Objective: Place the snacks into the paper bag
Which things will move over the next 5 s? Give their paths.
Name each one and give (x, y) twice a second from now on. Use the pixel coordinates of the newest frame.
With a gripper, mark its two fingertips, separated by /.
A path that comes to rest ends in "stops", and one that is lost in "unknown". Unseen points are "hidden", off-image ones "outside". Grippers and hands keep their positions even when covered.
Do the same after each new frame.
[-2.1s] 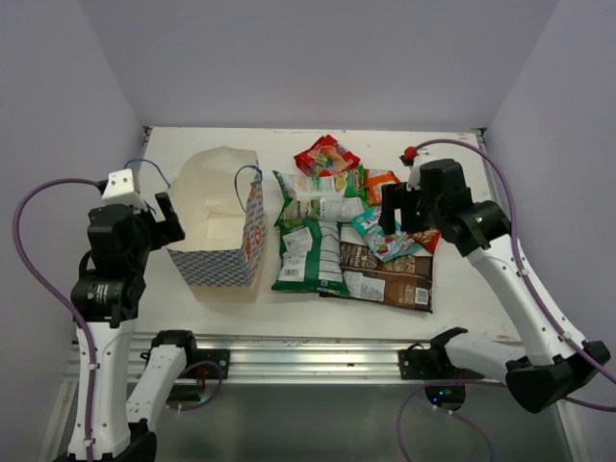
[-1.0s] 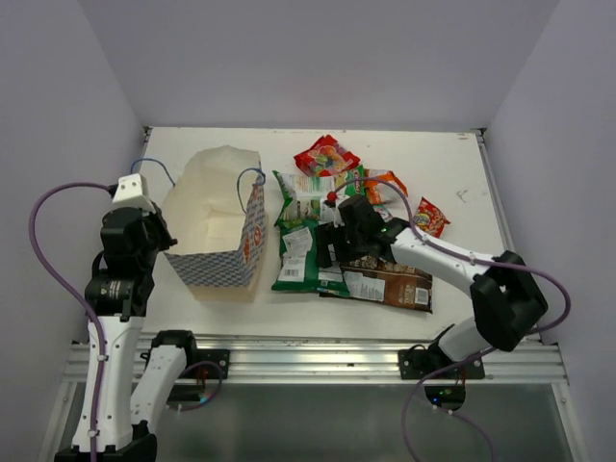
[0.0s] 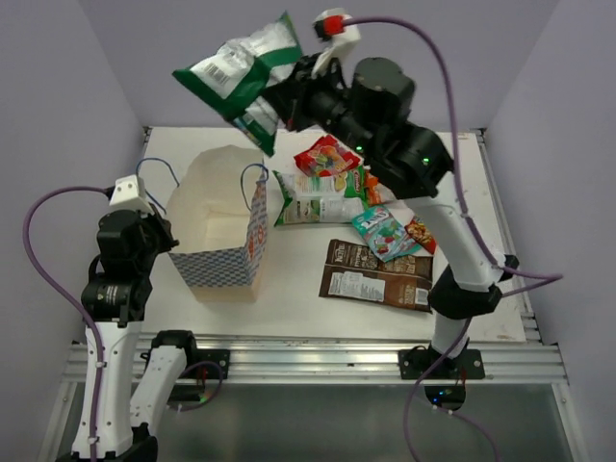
blue checkered paper bag: (218, 224) (218, 239) (218, 239) (222, 234) (224, 235) (221, 237) stops
dark green snack bag: (243, 83) (194, 212) (200, 219) (237, 236) (242, 243) (240, 244) (239, 245) (238, 246) (238, 248) hidden (239, 249)
light green and white chips bag: (320, 196) (320, 196) (320, 196) (320, 196) (320, 198) (323, 208) (325, 218) (282, 190) (225, 222) (217, 233) (218, 230)
teal Fox's candy bag: (386, 234) (386, 234) (386, 234) (386, 234) (386, 234) (389, 234) (401, 236) stops
robot's left gripper: (168, 221)/(168, 221) (168, 227)/(168, 227) (168, 228)/(168, 228) (168, 229)/(168, 229) (169, 230)/(169, 230) (162, 234)/(162, 234) (162, 233)/(162, 233) (163, 232)/(163, 232) (161, 234)/(161, 234) stops
robot's right gripper: (261, 93)/(261, 93) (208, 204)/(209, 203) (194, 231)/(223, 206) (246, 177)/(283, 149) (310, 164)/(341, 151) (321, 194)/(341, 186) (337, 199)/(337, 199) (291, 87)/(291, 87) (218, 164)/(218, 164) (221, 161)/(257, 136) (309, 126)/(341, 117)

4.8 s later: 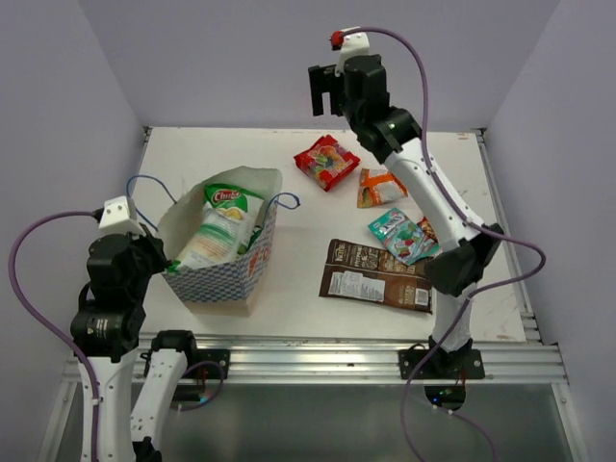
large red candy bag: (326, 162) (326, 163) (329, 162) (288, 179) (227, 218) (200, 235) (200, 235) (200, 235) (201, 235) (199, 239) (200, 241)
brown Kettle chips bag: (376, 275) (376, 275) (376, 275) (376, 275) (376, 275) (376, 275) (376, 275) (374, 268) (302, 116) (217, 198) (200, 208)
teal Fox's candy bag: (401, 236) (401, 236) (401, 236) (401, 236) (401, 236) (401, 236) (401, 235) (397, 230) (383, 225) stops
robot's right gripper: (315, 95)/(353, 87) (313, 168)/(340, 159) (335, 160)/(335, 160) (259, 133)/(259, 133) (219, 217)/(247, 193) (332, 219)/(368, 204) (341, 289)/(371, 277) (347, 274)/(348, 274) (314, 88)/(317, 88) (207, 209)/(209, 208) (191, 216)/(193, 215)

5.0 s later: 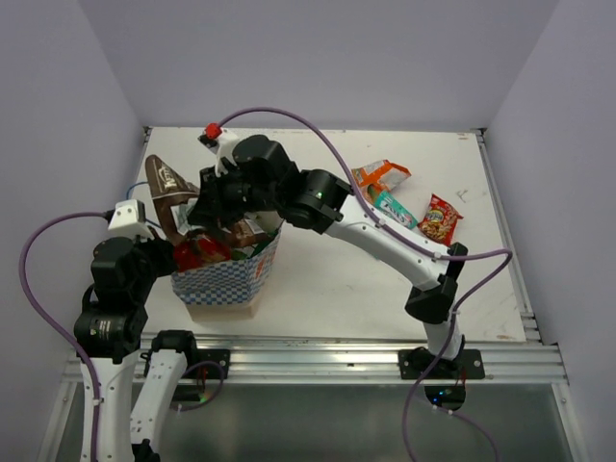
brown Kettle chips bag: (199, 209) (201, 216) (234, 206) (241, 203) (241, 202) (239, 202) (238, 201) (239, 202) (236, 216) (238, 211) (238, 209)
teal Fox's candy bag: (383, 225) (383, 225) (383, 225) (383, 225) (383, 225) (383, 225) (365, 212) (242, 166) (214, 242) (210, 251) (209, 250)
robot's right gripper: (191, 219)/(193, 218) (200, 227)/(202, 225) (244, 220)/(246, 219) (271, 145)/(309, 131) (358, 219)/(389, 218) (362, 218)/(387, 218) (368, 208)/(368, 208) (237, 150)/(238, 149) (200, 254)/(200, 254) (210, 217)/(240, 195) (344, 154)/(375, 152)

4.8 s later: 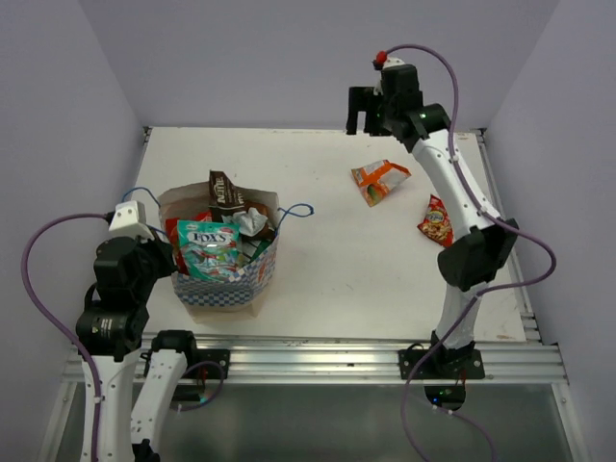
brown Kettle chips bag: (239, 209) (237, 208) (237, 207) (238, 207) (233, 214) (230, 217) stops
orange snack bag: (380, 181) (388, 183) (394, 184) (288, 169) (228, 210) (241, 240) (253, 236) (253, 236) (253, 236) (254, 236) (253, 242)
small red snack packet: (439, 221) (439, 221) (439, 221) (439, 221) (439, 221) (439, 221) (439, 221) (439, 224) (416, 187) (295, 156) (213, 218)
robot's right gripper: (346, 128)/(379, 127) (368, 184)/(397, 181) (391, 188)/(392, 188) (303, 151)/(304, 150) (234, 233)/(234, 232) (229, 243)/(256, 215) (394, 180)/(431, 179) (433, 214)/(466, 220) (439, 221)/(439, 221) (297, 121)/(297, 120) (210, 259)/(210, 259)

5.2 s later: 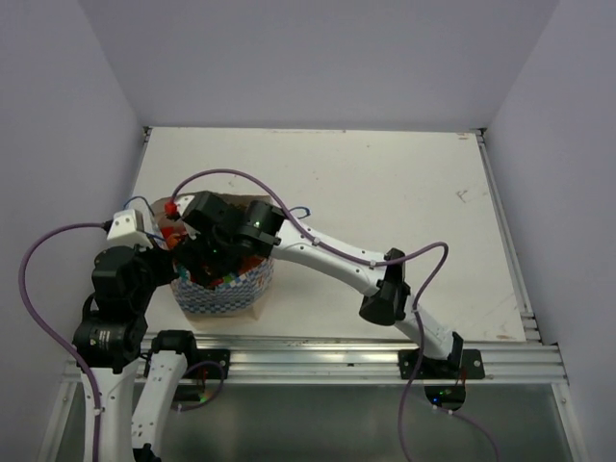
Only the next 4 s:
blue checkered paper bag: (214, 258) (215, 257) (215, 257) (219, 256) (241, 248) (261, 243) (272, 237) (303, 239) (308, 239)
large red candy bag: (190, 251) (191, 250) (191, 250) (194, 250) (215, 249) (233, 239) (246, 231) (279, 242) hidden
brown Kettle chips bag: (226, 221) (227, 218) (227, 218) (229, 216) (237, 210) (269, 198) (282, 192) (303, 199) (314, 200)
teal Fox's candy bag: (208, 264) (211, 263) (211, 263) (214, 262) (231, 254) (254, 244) (267, 236) (308, 240) (308, 244)
orange snack bag: (252, 246) (254, 245) (254, 244) (257, 243) (276, 229) (300, 224) (311, 221) (339, 218) (344, 223)
small red snack packet: (200, 262) (198, 256) (198, 256) (202, 255) (218, 249) (230, 232) (242, 223) (277, 235) (297, 242)
robot's left gripper: (171, 251)/(171, 251) (171, 251)/(171, 251) (171, 251)/(171, 251) (172, 252)/(172, 252) (189, 247)/(189, 247) (203, 233)/(203, 233) (208, 215)/(208, 215) (323, 235)/(323, 235) (294, 195)/(301, 197)
robot's right gripper: (199, 278)/(220, 256) (300, 171)/(326, 161) (265, 214)/(286, 204) (272, 235)/(273, 235) (299, 206)/(299, 206) (329, 212)/(330, 212) (342, 214)/(342, 214) (365, 205)/(365, 204) (358, 213)/(389, 203)

